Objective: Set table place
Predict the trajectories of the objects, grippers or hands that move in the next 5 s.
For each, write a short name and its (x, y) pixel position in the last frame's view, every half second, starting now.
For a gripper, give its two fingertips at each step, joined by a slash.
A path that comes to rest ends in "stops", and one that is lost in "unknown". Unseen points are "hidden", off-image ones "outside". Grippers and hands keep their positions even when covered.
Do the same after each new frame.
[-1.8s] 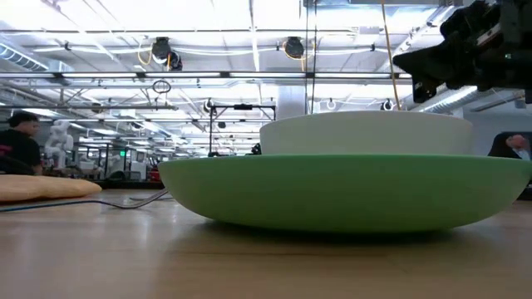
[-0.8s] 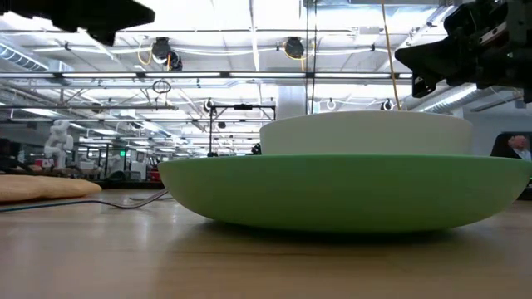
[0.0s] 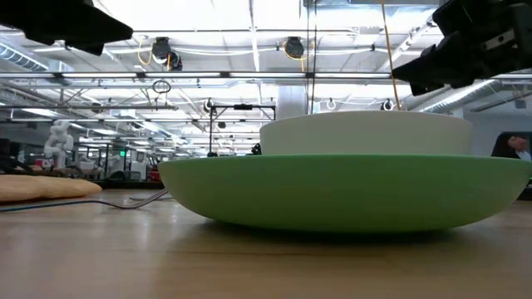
robot's left gripper: (131, 30)/(129, 29) (125, 31)/(122, 29) (138, 38)/(137, 37) (125, 17)/(125, 15) (124, 26)/(125, 25) (120, 21)/(121, 19) (119, 21)/(119, 19) (89, 78)/(88, 77) (23, 107)/(23, 107) (75, 129)/(73, 125) (87, 136)/(89, 127)
robot's right gripper: (390, 79)/(390, 79) (366, 89)/(366, 89) (290, 81)/(290, 81) (209, 93)/(204, 98) (135, 104)/(134, 107) (100, 143)/(95, 139) (129, 48)/(127, 51) outside outside (353, 18)/(353, 18) (355, 23)/(355, 23)

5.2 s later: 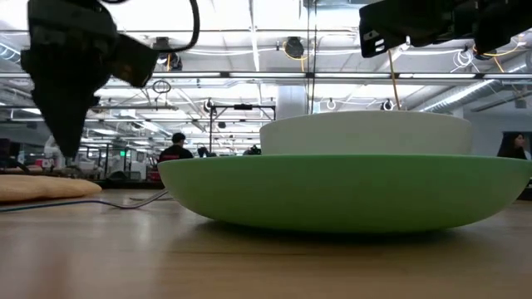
iridescent metal fork: (83, 202) (83, 202) (83, 202) (83, 202) (83, 202) (86, 178) (89, 154) (85, 165) (81, 190) (76, 195) (72, 195)
robot's left gripper: (76, 156)/(77, 151) (69, 181)/(66, 178) (68, 194)/(63, 195) (59, 210)/(53, 214) (46, 214)/(46, 214) (32, 204)/(32, 204) (125, 151)/(125, 150) (93, 180)/(94, 180) (111, 191)/(111, 191) (73, 197)/(73, 197) (69, 197)/(70, 197)
robot's right gripper: (355, 24)/(355, 24) (355, 24)/(355, 24) (355, 24)/(355, 24) (355, 24)/(355, 24) (355, 24)/(355, 24) (356, 25)/(356, 25) (367, 14)/(367, 14) outside outside stops

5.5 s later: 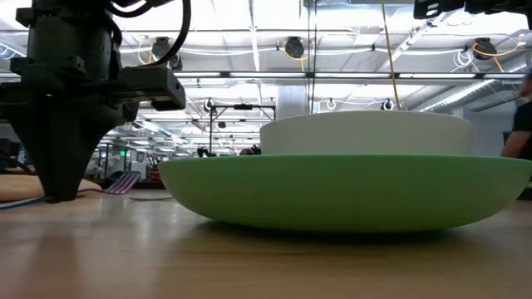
iridescent metal fork: (68, 194) (73, 200) (76, 202) (76, 204) (78, 208) (80, 211) stops
robot's left gripper: (69, 197)/(70, 197) (83, 203)/(84, 202) (87, 204)/(87, 203) (92, 203)/(92, 203) (95, 228)/(96, 228) (89, 231)/(101, 231) (90, 228)/(108, 226) (114, 183)/(131, 179) (186, 85)/(187, 85) outside outside

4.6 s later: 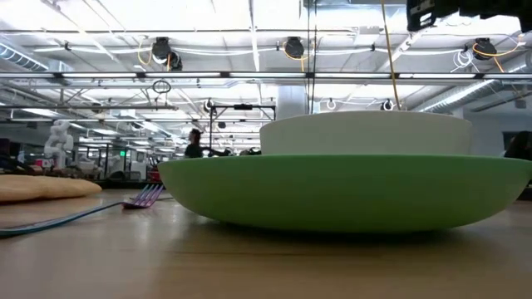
robot's left gripper: outside outside outside (116, 12)/(116, 12) (102, 51)/(102, 51) (106, 54)/(105, 53) (112, 56)/(111, 56) (111, 56)/(111, 56) (111, 56)/(111, 55) (112, 53)/(111, 53) (112, 50)/(112, 50)
robot's right gripper: outside outside outside (391, 14)/(391, 14) (404, 33)/(404, 33) stops

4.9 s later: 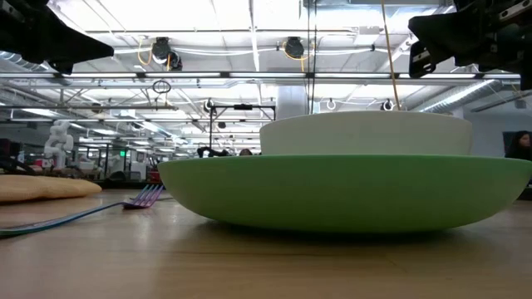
robot's left gripper: (112, 50)/(112, 50) (109, 48)/(109, 47) (114, 22)/(113, 21) (117, 65)/(116, 65) (116, 77)/(115, 77) (116, 85)/(116, 85) stops
robot's right gripper: (406, 30)/(406, 30) (374, 40)/(374, 40) (353, 29)/(353, 29) (379, 51)/(379, 51) (361, 59)/(361, 60) (343, 88)/(334, 101) (355, 121)/(347, 135) (360, 135)/(352, 148) (370, 162)/(364, 171) (355, 162)/(350, 169) (352, 179)/(349, 183)

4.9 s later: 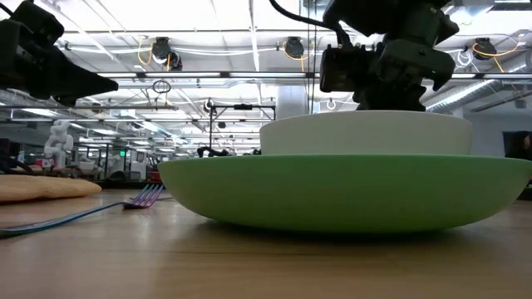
white bowl: (366, 159) (393, 154) (359, 133) (332, 120) (325, 140) (338, 151) (338, 154) stops
robot's right gripper: (353, 181)/(349, 184) (343, 178)/(342, 178) (315, 157)/(315, 157) (302, 155)/(302, 155) (297, 168)/(297, 168) (307, 172)/(307, 172) (305, 171)/(305, 172) (301, 167)/(301, 169) (296, 160)/(296, 164) (280, 100)/(279, 106) (271, 85)/(271, 85)

